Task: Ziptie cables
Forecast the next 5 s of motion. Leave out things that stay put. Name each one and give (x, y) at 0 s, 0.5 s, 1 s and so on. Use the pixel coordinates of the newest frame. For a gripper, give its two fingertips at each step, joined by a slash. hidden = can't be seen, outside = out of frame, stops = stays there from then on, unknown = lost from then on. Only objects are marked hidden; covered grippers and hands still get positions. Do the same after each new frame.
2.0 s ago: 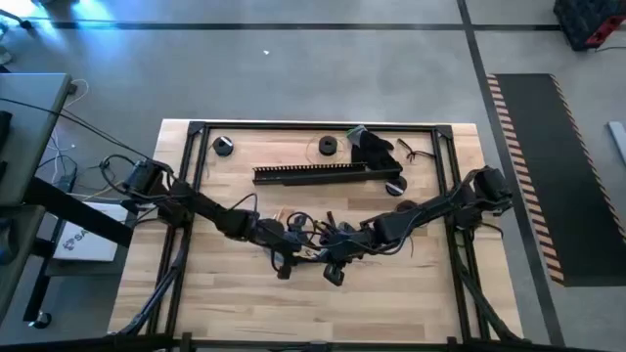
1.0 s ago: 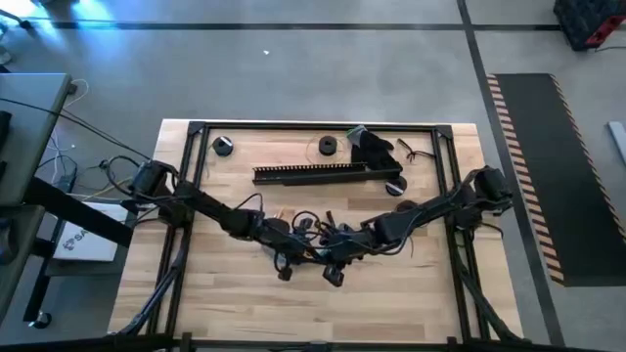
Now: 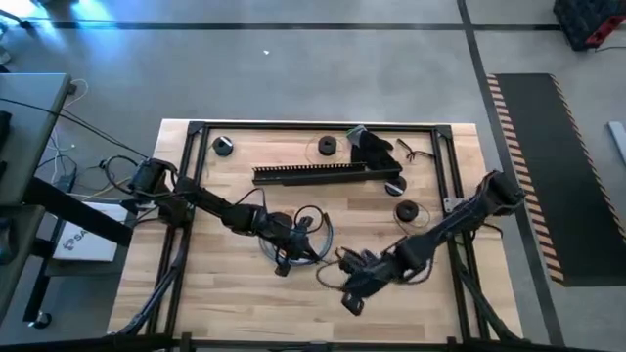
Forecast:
black zip tie: (328, 261) (325, 259) (325, 259) (325, 259) (325, 259) (326, 260) (337, 274) stops
right gripper: (337, 263)/(336, 251) (319, 263)/(322, 251) (319, 262)/(321, 253) (320, 261)/(321, 255) (320, 260)/(321, 256) (321, 260)/(322, 256) (346, 276)/(348, 271) (329, 268)/(333, 259) (312, 260)/(316, 249) (313, 258)/(315, 254) (324, 257)/(327, 244)

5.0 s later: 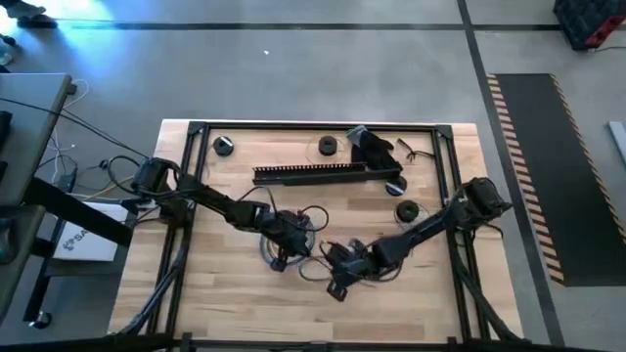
right gripper: (324, 257)/(327, 244) (339, 256)/(344, 246) (333, 257)/(338, 248) (312, 260)/(316, 250) (308, 261)/(311, 254) stops

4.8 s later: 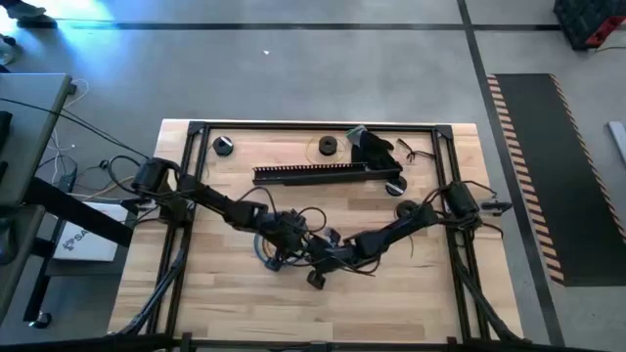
black zip tie: (337, 267) (334, 274) (330, 281) (327, 288) stops
flat black duct cover: (341, 178) (341, 178) (341, 178) (341, 178) (341, 178) (341, 178) (340, 200) (338, 207) stops
left gripper: (301, 257)/(304, 254) (297, 255)/(300, 250) (293, 253)/(296, 246) (290, 251)/(292, 242) (280, 214)/(284, 206) (270, 177)/(276, 170) (266, 164)/(273, 157) (270, 169)/(277, 162) (265, 176)/(273, 167) (255, 185)/(263, 177) (242, 195)/(251, 187)
right gripper: (302, 259)/(305, 255) (309, 263)/(312, 257) (315, 267)/(319, 258) (322, 271)/(326, 259) (338, 225)/(346, 219) (355, 179)/(366, 178) (355, 171)/(371, 172) (348, 168)/(361, 173) (329, 186)/(339, 191) (314, 204)/(325, 208) (301, 220)/(312, 224)

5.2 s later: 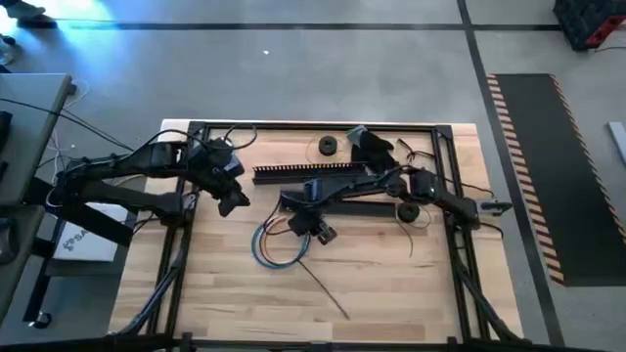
multicolored cable bundle: (281, 241) (282, 239) (284, 239) (294, 240) (310, 242) (321, 244) (323, 245) (322, 244) (332, 249) (349, 263) (356, 223)
black zip tie: (323, 288) (296, 298) (285, 302) (291, 301) (301, 300) (303, 299) (300, 299) (294, 299) (277, 288) (322, 235) (321, 164)
black slotted cable duct: (310, 174) (310, 174) (310, 174) (310, 174) (310, 174) (310, 174) (310, 174) (310, 174) (306, 170) (301, 216) (322, 241)
left gripper: (238, 198)/(246, 192) (238, 198)/(247, 191) (239, 199)/(247, 192) (252, 197)/(261, 191) (274, 192)/(283, 186) (288, 188)/(299, 184) (280, 181)/(292, 170) (281, 180)/(288, 166) (277, 175)/(280, 165) (264, 216)/(269, 205) (291, 247)/(292, 235)
right gripper: (295, 227)/(307, 230) (308, 240)/(316, 240) (318, 247)/(323, 243) (334, 251)/(338, 246) (355, 256)/(358, 251) (368, 264)/(370, 259) (368, 271)/(370, 266) (363, 270)/(365, 265) (365, 273)/(368, 268) (378, 258)/(379, 253) (379, 235)/(381, 230)

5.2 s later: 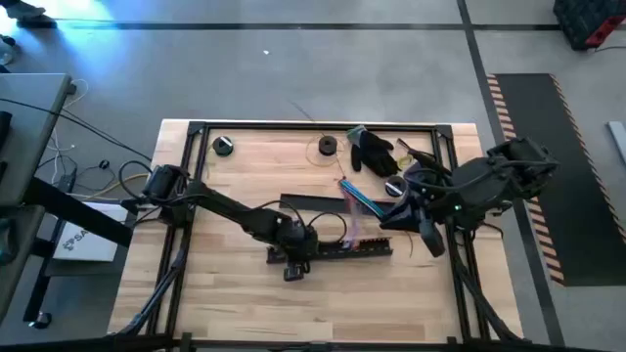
multicolored cable bundle: (359, 206) (339, 205) (323, 179) (323, 179) (332, 195) (346, 200) (332, 246) (326, 250) stops
black zip tie: (321, 136) (323, 139) (313, 107) (313, 109) (300, 120) (326, 124) (334, 199) (329, 217) (333, 216) (334, 211) (338, 209)
left gripper: (301, 259)/(301, 247) (268, 248)/(273, 236) (276, 206)/(284, 181) (327, 178)/(311, 161) (342, 169)/(326, 158) (332, 202)/(329, 198) (275, 255)/(276, 251) (277, 260)/(278, 256) (285, 258)/(285, 254) (283, 261)/(283, 249) (275, 263)/(275, 245)
right gripper: (379, 226)/(381, 221) (360, 213)/(362, 208) (337, 195)/(339, 191) (335, 196)/(337, 192) (350, 226)/(352, 221) (384, 232)/(386, 227) (393, 253)/(394, 248) (378, 251)/(378, 246) stops

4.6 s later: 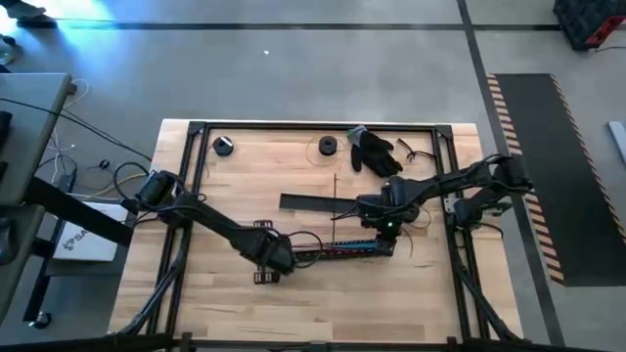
black zip tie: (335, 210) (339, 209) (343, 207) (342, 205) (342, 205) (342, 206) (335, 209) (335, 206) (338, 203) (342, 203) (353, 206)
black slotted cable duct: (328, 251) (327, 250) (327, 249) (327, 249) (327, 249) (327, 250) (324, 249) (324, 244) (329, 243) (335, 242) (343, 242)
left gripper: (283, 262)/(283, 247) (273, 264)/(273, 245) (268, 260)/(270, 240) (275, 239)/(287, 227) (273, 231)/(285, 217) (267, 242)/(280, 228) (264, 251)/(273, 240) (265, 248)/(272, 239) (270, 247)/(275, 239) stops

